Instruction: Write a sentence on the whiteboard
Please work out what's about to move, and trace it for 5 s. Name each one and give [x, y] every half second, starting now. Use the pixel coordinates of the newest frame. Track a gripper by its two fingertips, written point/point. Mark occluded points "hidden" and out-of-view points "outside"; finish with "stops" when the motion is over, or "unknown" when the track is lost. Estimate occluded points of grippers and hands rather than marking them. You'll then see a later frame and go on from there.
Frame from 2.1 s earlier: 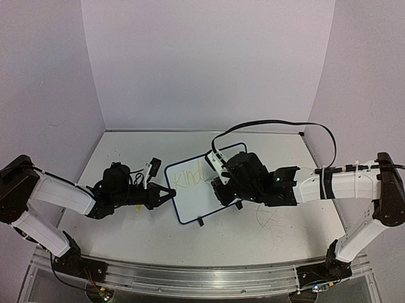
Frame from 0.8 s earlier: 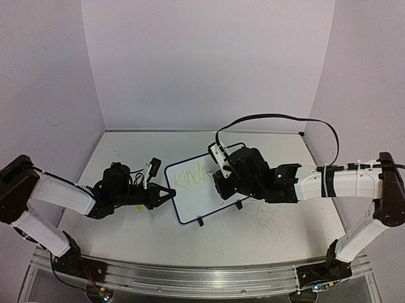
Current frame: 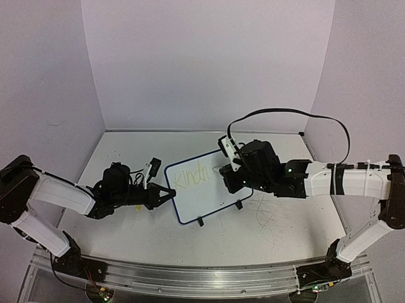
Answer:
yellow marker: [224, 171] [221, 173] [221, 172] [223, 170] [222, 170] [220, 169] [222, 178] [231, 163] [228, 166] stops
robot's right gripper: [221, 171]/[222, 171] [217, 173]/[219, 172] [219, 172]/[220, 172] [221, 170]/[222, 170] [219, 168]/[220, 167] [217, 169]/[219, 169] [220, 178]/[221, 177] [229, 163]/[230, 162] [225, 167]/[227, 166] stops

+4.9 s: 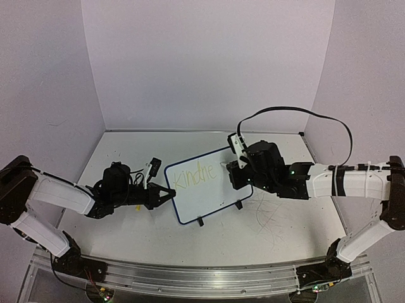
yellow marker: [231, 166] [228, 168] [227, 170] [229, 173] [232, 175] [230, 176] [240, 162] [238, 164] [236, 163] [233, 165] [236, 168]
robot's right gripper: [228, 167]/[230, 166] [226, 168]/[227, 167] [224, 170]/[225, 170] [228, 171]/[229, 170] [230, 176]/[231, 176] [228, 175]/[229, 174] [237, 164]/[238, 164] [236, 166]/[237, 165] [234, 162]/[235, 162] [229, 167]/[230, 166] [233, 168]/[234, 168]

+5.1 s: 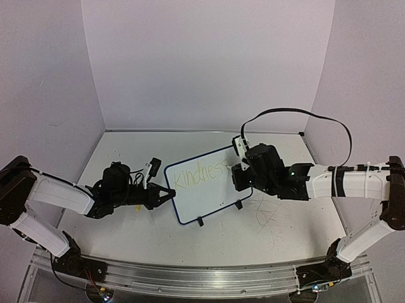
yellow marker: [237, 169] [237, 172] [238, 175] [237, 173] [224, 186] [205, 200] [200, 204] [192, 206] stops
robot's right gripper: [234, 169]/[235, 168] [237, 174]/[238, 173] [233, 177]/[234, 176] [250, 158]/[251, 157] [219, 191]/[219, 190] [199, 205]/[200, 204] [199, 203]/[199, 202] [188, 206]/[188, 205] stops

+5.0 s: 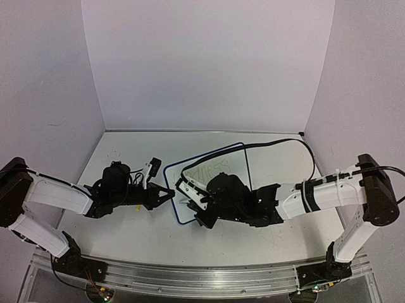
yellow marker: [192, 205] [190, 203] [192, 206] [193, 207] [194, 208] [196, 200] [198, 202] [199, 205] [199, 207] [200, 205] [201, 199]
robot's right gripper: [189, 205]/[190, 204] [188, 204]/[189, 203] [190, 205]/[190, 204] [192, 212]/[193, 211] [193, 210]/[193, 208] [194, 199]/[195, 197] [196, 198]/[197, 197] [197, 205]/[198, 204] [197, 208]/[198, 207] [197, 204]/[198, 203] [199, 199]/[200, 198]

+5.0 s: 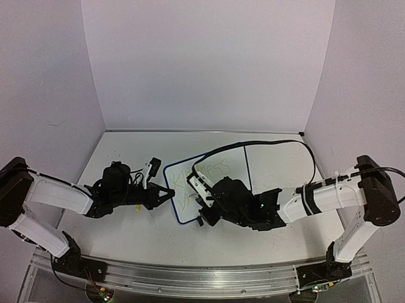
yellow marker: [201, 199] [203, 202] [205, 205] [212, 193] [212, 189] [211, 192] [209, 195] [208, 198] [208, 200] stops
robot's right gripper: [199, 199]/[200, 198] [201, 198]/[203, 197] [203, 203]/[204, 202] [212, 194]/[213, 193] [207, 198]/[208, 197] [207, 198]/[208, 197] [207, 198]/[208, 197] [204, 197]/[204, 196] [204, 198]/[205, 197] [205, 202]/[206, 201] [207, 204]/[208, 203]

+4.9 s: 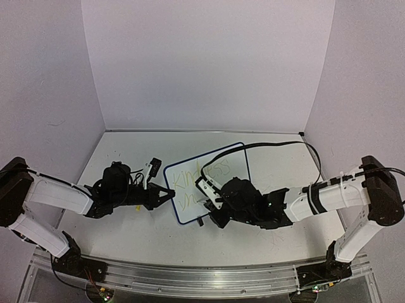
yellow marker: [208, 204] [210, 203] [212, 197] [212, 197] [212, 197] [212, 193] [212, 196] [215, 196] [216, 191] stops
robot's right gripper: [206, 204]/[207, 203] [208, 202]/[209, 201] [210, 196]/[211, 195] [210, 196]/[211, 195] [210, 196]/[211, 195] [210, 193]/[211, 192] [209, 196]/[210, 195] [215, 203]/[216, 202] [213, 193]/[214, 192] [213, 194]/[214, 194] [210, 194]/[211, 193]

